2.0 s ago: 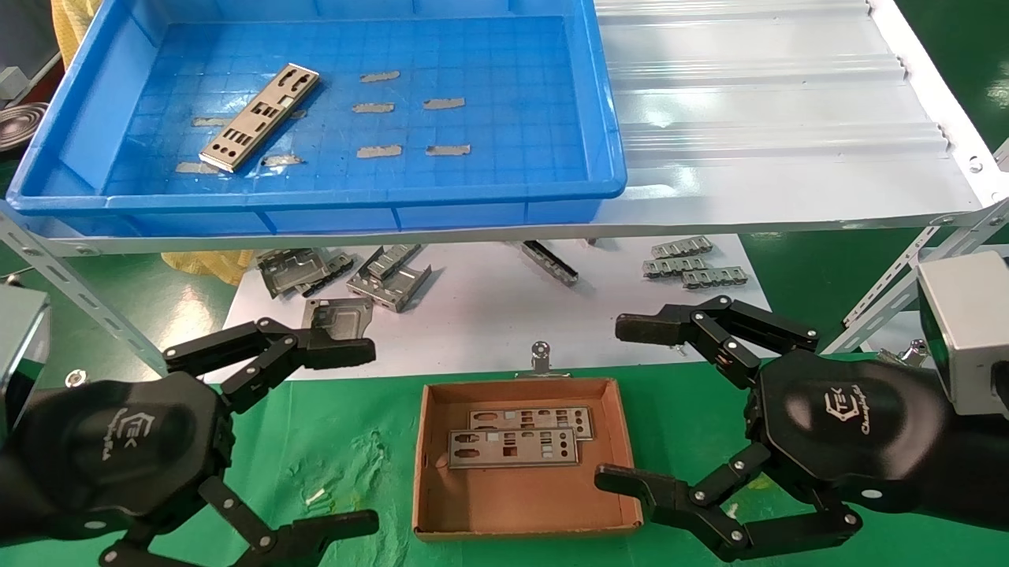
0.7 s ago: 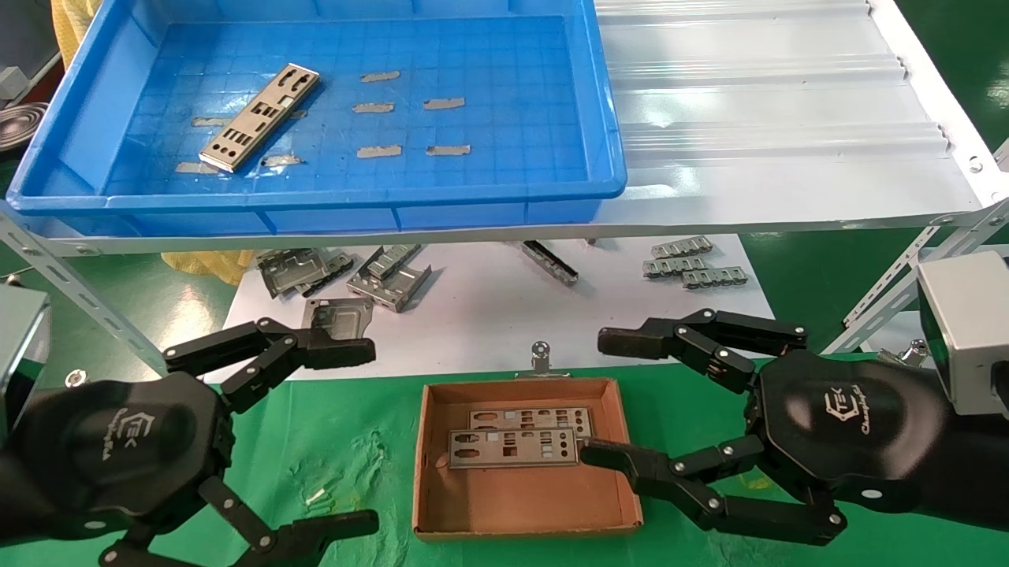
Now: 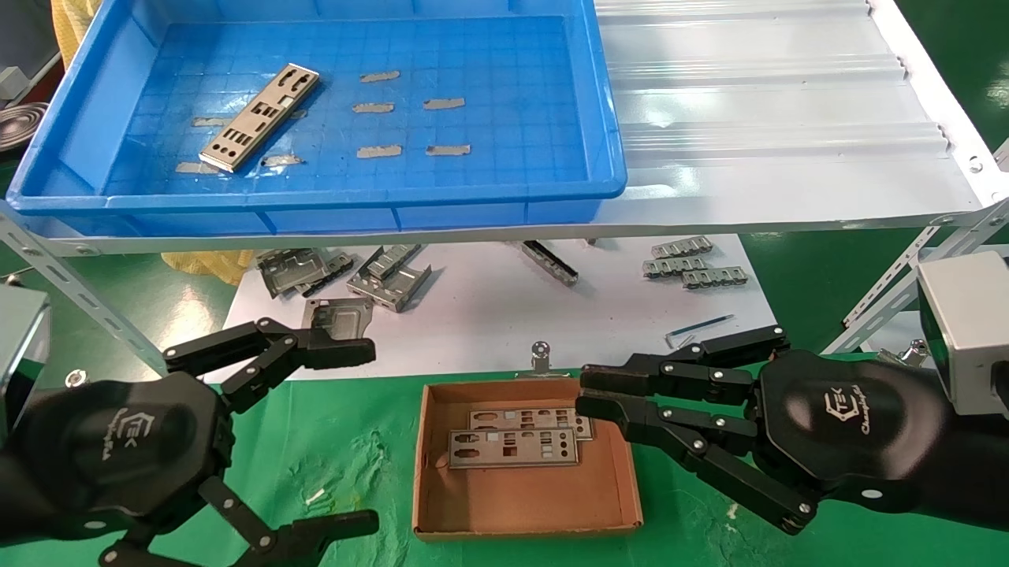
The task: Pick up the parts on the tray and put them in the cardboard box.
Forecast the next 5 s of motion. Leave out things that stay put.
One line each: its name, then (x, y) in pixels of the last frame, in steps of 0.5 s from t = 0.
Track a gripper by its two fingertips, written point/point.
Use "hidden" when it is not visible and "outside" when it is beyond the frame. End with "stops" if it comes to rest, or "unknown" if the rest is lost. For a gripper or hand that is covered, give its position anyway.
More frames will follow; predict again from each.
metal I/O shield plate: (260, 117) (260, 117) (260, 117) (260, 117) (260, 117) (259, 118) (258, 112) (255, 79) (245, 48) (290, 117) (376, 314)
robot's left gripper: (372, 461)/(366, 335) (393, 185)/(359, 102) (353, 96)/(307, 42) (327, 99)/(277, 58) (324, 103)/(274, 68) (316, 101)/(274, 72) (306, 91)/(283, 75) (300, 50)/(280, 36) (308, 12)/outside (338, 76)/(326, 46) (422, 299)/(419, 260)
robot's right gripper: (580, 409)/(584, 373) (580, 394)/(581, 386) (580, 394)/(581, 387) (580, 394)/(581, 387) (580, 394)/(581, 387) (580, 394)/(581, 387) (580, 394)/(581, 387) (580, 394)/(581, 387) (580, 394)/(581, 387) (580, 403)/(582, 378) (585, 433)/(592, 354)

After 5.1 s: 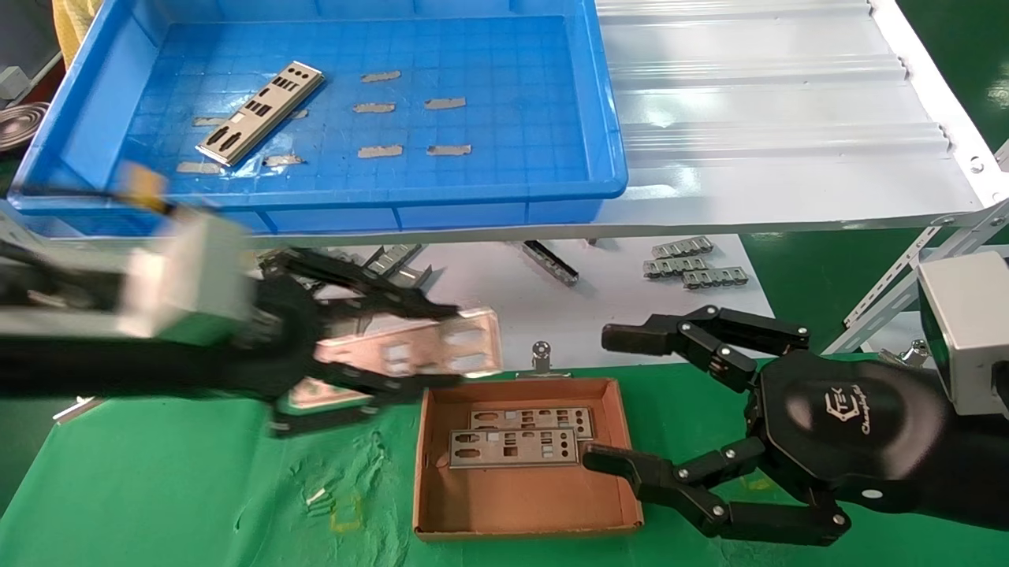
metal I/O shield plate: (394, 359) (441, 391) (487, 423) (505, 438) stops
robot's left gripper: (448, 330)/(445, 293) (541, 423)/(539, 394) (554, 454)/(554, 427) (547, 446)/(545, 408) (531, 473)/(524, 407) (520, 481)/(511, 399) (497, 469)/(484, 382) (462, 464)/(448, 368) (414, 475)/(405, 362) (362, 509)/(362, 370) (359, 512)/(360, 371)
robot's right gripper: (587, 442)/(596, 348) (601, 470)/(611, 331) (606, 478)/(615, 326) stops

